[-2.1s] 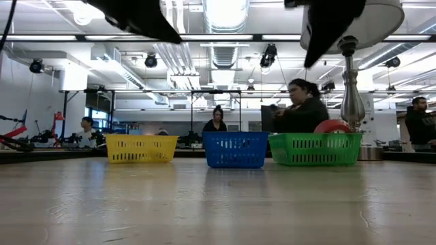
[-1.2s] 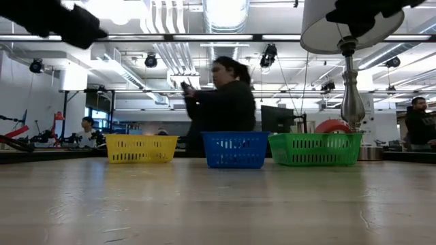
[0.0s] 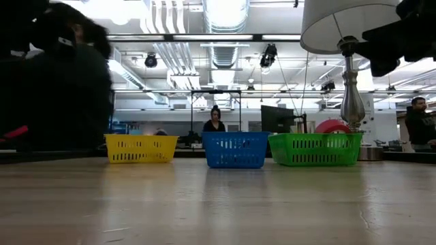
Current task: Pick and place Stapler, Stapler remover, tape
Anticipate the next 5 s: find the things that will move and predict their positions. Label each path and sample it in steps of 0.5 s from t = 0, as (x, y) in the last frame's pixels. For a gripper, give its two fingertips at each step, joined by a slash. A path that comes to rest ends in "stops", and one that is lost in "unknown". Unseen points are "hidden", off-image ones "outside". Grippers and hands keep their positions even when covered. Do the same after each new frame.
robot's left gripper: (71, 20)/(52, 11) (64, 38)/(43, 31) (66, 36)/(46, 29) (67, 32)/(47, 24) stops
robot's right gripper: (362, 36)/(351, 47) (362, 53)/(351, 62) stops

